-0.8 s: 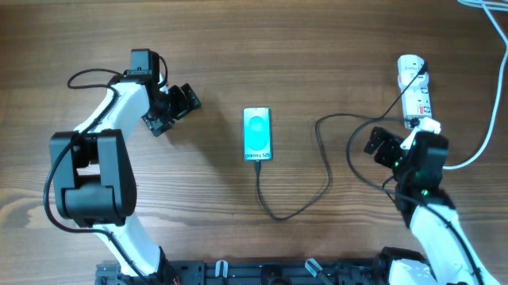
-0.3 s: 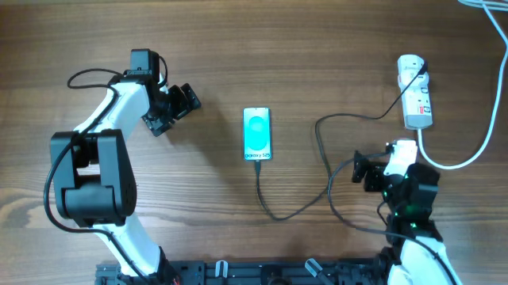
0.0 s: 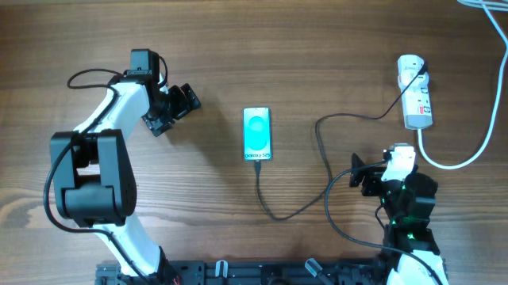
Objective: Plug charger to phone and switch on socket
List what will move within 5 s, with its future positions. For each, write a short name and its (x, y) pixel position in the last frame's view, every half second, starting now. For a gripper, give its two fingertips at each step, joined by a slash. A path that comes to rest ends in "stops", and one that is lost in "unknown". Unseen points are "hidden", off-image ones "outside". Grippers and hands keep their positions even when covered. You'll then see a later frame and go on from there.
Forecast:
robot's left gripper: (171, 126)/(199, 107) (171, 126)/(199, 107) (171, 126)/(199, 107) (171, 126)/(199, 107) (171, 126)/(199, 107) (167, 120)/(195, 100) (148, 91)/(181, 70) (133, 87)/(169, 69) (148, 146)/(180, 135) (143, 174)/(175, 161) (132, 152)/(174, 150)
robot's right gripper: (354, 156)/(390, 155) (354, 161)/(390, 160) (367, 146)/(410, 142) stops

